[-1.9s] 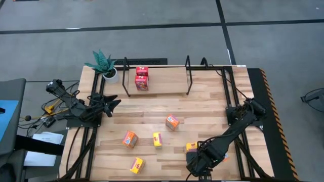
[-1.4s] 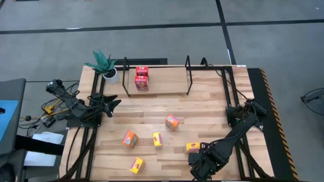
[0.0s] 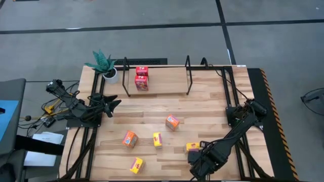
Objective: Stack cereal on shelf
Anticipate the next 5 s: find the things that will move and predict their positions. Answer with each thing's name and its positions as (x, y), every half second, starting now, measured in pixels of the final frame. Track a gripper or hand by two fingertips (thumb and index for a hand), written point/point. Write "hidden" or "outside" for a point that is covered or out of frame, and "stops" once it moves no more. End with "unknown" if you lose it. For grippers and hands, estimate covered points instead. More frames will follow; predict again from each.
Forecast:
red cereal box: hidden hidden hidden hidden (153, 48) (154, 55) (161, 64) (162, 69) stops
robot's left gripper: (117, 95)/(120, 100) (117, 95)/(120, 100) (118, 96)/(121, 100) (118, 96)/(120, 100) (117, 95)/(119, 97) (113, 92)/(116, 93) stops
robot's right gripper: (201, 167)/(201, 161) (201, 165)/(201, 158) (184, 130)/(183, 124) (167, 86)/(166, 80) (156, 48)/(157, 43) (158, 56)/(159, 52) (166, 64)/(167, 60) (165, 70)/(165, 65) (164, 69)/(164, 65) stops

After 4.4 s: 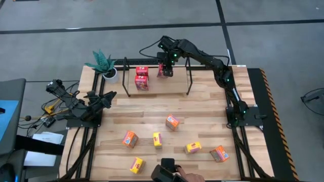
human hand: (175, 176)/(177, 168) (174, 175)/(176, 165) outside outside outside (182, 181)/(188, 176) (185, 181)/(192, 177) (184, 181)/(191, 177) (181, 181)/(187, 176) (180, 181)/(185, 177) (178, 181)/(183, 175)
robot's right gripper: (163, 71)/(163, 65) (162, 71)/(162, 64) (163, 63)/(164, 54) (173, 68)/(173, 67) (169, 72)/(169, 72) (165, 69)/(166, 68) (169, 71)/(169, 70) (168, 72)/(168, 72) (164, 68)/(164, 68) (166, 75)/(166, 75) (162, 75)/(162, 75)

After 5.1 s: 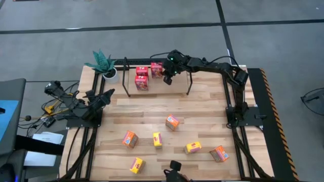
human hand: (177, 180)/(182, 175) (174, 181)/(179, 179) (173, 181)/(178, 177) (172, 181)/(177, 176) (172, 180)/(177, 175) (171, 180)/(176, 175) (171, 180)/(176, 174) (170, 180)/(175, 173) (171, 179)/(176, 173) (173, 179)/(179, 172) (176, 178)/(182, 171)
robot's right gripper: (161, 74)/(162, 73) (159, 78)/(160, 78) (158, 74)/(158, 74) (158, 71)/(158, 71) (158, 70)/(158, 70) (157, 72)/(158, 71) (156, 72)/(157, 72) (156, 71)/(156, 70) (157, 67)/(157, 66) (164, 68)/(165, 68) (164, 68)/(164, 67)

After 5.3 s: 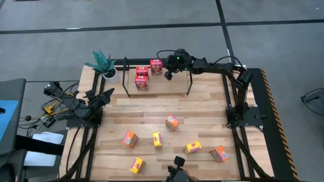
red cereal box: (156, 67) (154, 68) (153, 68) (152, 67) (152, 68) (152, 67) (151, 67) (149, 67) (145, 67) stops
human hand: (177, 177)/(184, 170) (177, 177)/(183, 170) (175, 178)/(181, 172) (173, 177)/(179, 170) (174, 177)/(181, 169) (172, 175)/(179, 167) (175, 175)/(181, 168) (169, 174)/(176, 167) (164, 173)/(170, 165) stops
robot's right gripper: (163, 66)/(163, 66) (159, 64)/(159, 64) (160, 66)/(160, 66) (158, 64)/(158, 64) (161, 66)/(161, 66) (158, 64)/(158, 64) (161, 64)/(161, 63) (158, 66)/(158, 66) (152, 66)/(152, 65) (152, 64)/(153, 63) (150, 64)/(150, 63)

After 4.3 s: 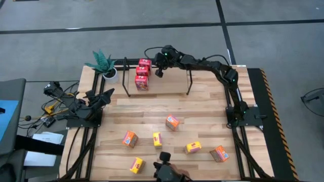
robot's left gripper: (111, 89)/(113, 89) (111, 89)/(113, 89) (111, 89)/(113, 89) (111, 89)/(113, 89) (112, 90)/(114, 89) (114, 91)/(117, 92) (118, 97)/(121, 99) (119, 100)/(122, 103) stops
robot's right gripper: (153, 64)/(153, 64) (151, 64)/(151, 64) (150, 63)/(150, 63) (149, 63)/(150, 62) (154, 57)/(154, 55) (175, 78)/(177, 71) (175, 110)/(177, 102) (171, 121)/(176, 112) (170, 123)/(174, 113) (171, 122)/(175, 113) (172, 121)/(177, 112)

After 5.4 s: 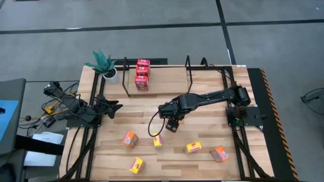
orange cereal box: (174, 121) (173, 121) (172, 121) (172, 121) (173, 122) (173, 122) (169, 117) (163, 83) (165, 66) (162, 67) (161, 68)
human hand: outside outside outside outside outside outside outside outside (183, 181)/(186, 175) (180, 178)/(181, 167) (175, 175)/(178, 165)
robot's left gripper: (119, 102)/(123, 105) (120, 102)/(123, 106) (120, 103)/(123, 106) (120, 103)/(123, 106) (119, 103)/(123, 106) (119, 103)/(123, 107) (119, 103)/(123, 106) (119, 103)/(123, 106) (118, 101)/(122, 102) (117, 98)/(120, 98) (116, 97)/(119, 96)
robot's right gripper: (173, 123)/(178, 114) (173, 127)/(177, 116) (171, 125)/(176, 114) (170, 126)/(175, 115) (171, 124)/(175, 116) (171, 123)/(174, 117) (168, 116)/(170, 111) (165, 81)/(166, 76) (167, 61)/(167, 56) (165, 64)/(165, 59) (163, 68)/(163, 63)

